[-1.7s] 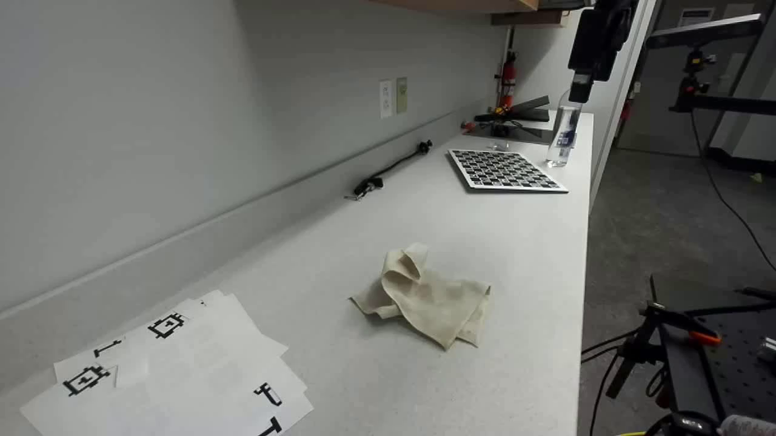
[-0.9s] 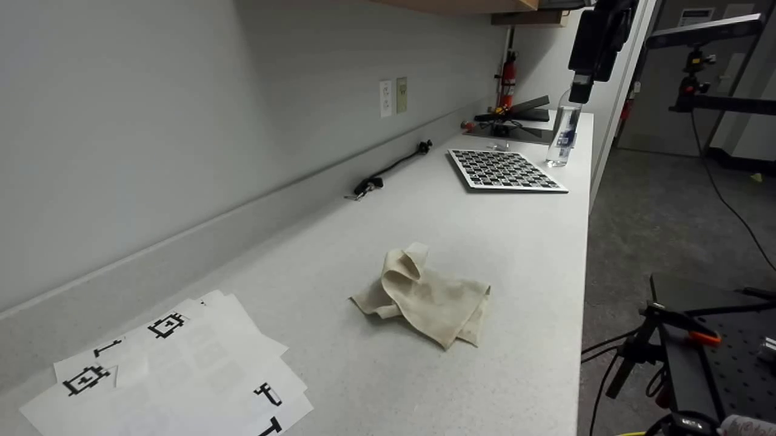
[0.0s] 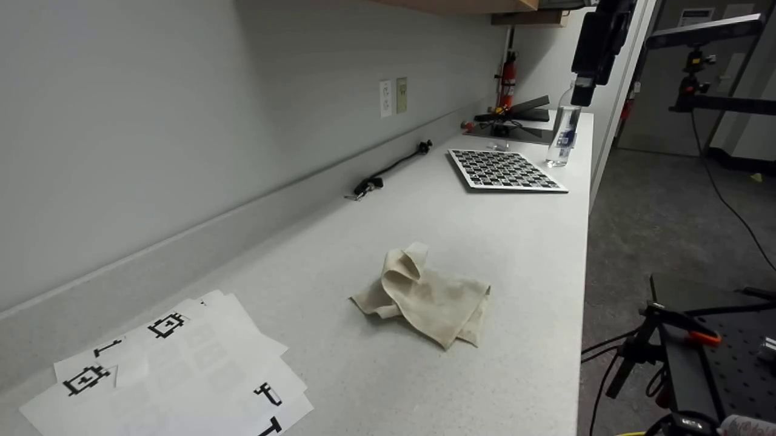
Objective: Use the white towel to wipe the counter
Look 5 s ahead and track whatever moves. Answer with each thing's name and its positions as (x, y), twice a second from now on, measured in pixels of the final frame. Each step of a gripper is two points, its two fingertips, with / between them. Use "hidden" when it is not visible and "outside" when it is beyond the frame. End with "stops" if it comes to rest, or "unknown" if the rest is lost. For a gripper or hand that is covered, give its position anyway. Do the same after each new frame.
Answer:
gripper: (598, 82)/(580, 102) (541, 61)/(523, 71) (527, 63)/(507, 73) (524, 81)/(504, 94) (502, 151)/(478, 171) (461, 207)/(432, 232) (454, 228)/(423, 254) (455, 233)/(424, 260) (434, 262)/(403, 288) (425, 280)/(393, 307) (415, 288)/(396, 303)

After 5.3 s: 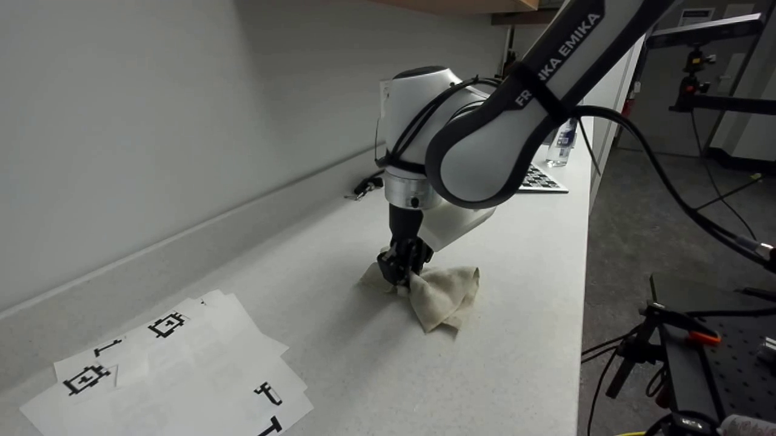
off-white towel: (424, 291) (438, 270) (449, 260) (458, 253) (438, 262) (399, 288) (369, 318) (370, 313) (394, 289) (423, 262) (442, 259)
gripper: (412, 284)/(406, 288) (425, 266)/(421, 268) (443, 250)/(439, 252) (449, 246)/(445, 247) (425, 253)/(421, 254) (386, 277)/(381, 279) (351, 312)/(346, 316) (353, 313)/(349, 317) (374, 283)/(370, 285) (409, 259)/(405, 261) (441, 252)/(436, 254)

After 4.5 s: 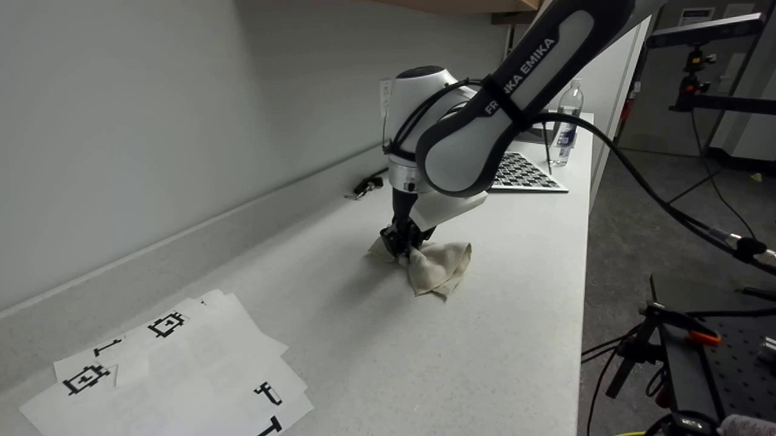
off-white towel: (424, 260) (443, 259) (441, 271) (410, 312) (398, 326) (415, 292) (438, 269) (414, 284) (370, 324) (389, 309) (419, 285)
gripper: (411, 258)/(407, 260) (442, 252)/(437, 254) (434, 261)/(429, 262) (389, 314)/(384, 317) (378, 328)/(374, 332) (405, 284)/(401, 287) (425, 264)/(421, 267) (402, 279)/(398, 282) (350, 323)/(345, 326) (357, 306)/(352, 309) (404, 265)/(400, 267)

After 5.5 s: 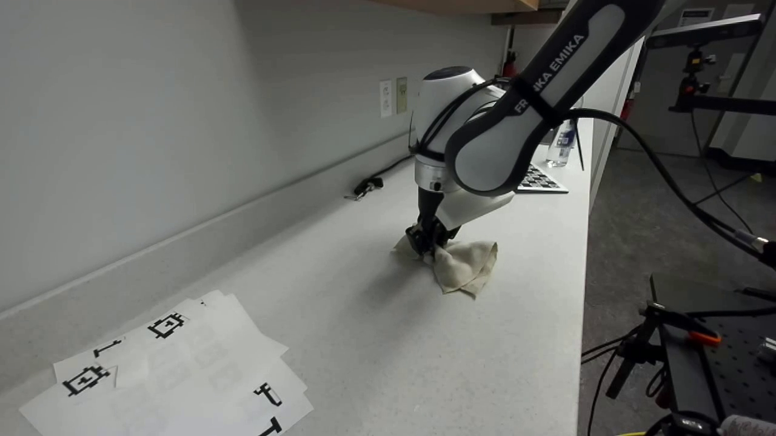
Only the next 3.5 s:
off-white towel: (450, 259) (446, 276) (442, 293) (438, 306) stops
gripper: (437, 256)/(433, 258) (430, 278)/(426, 281) (423, 299)/(418, 302) (430, 281)/(406, 299) (437, 260)/(402, 285) (447, 242)/(413, 266) (460, 225)/(428, 247) (465, 209)/(432, 228)

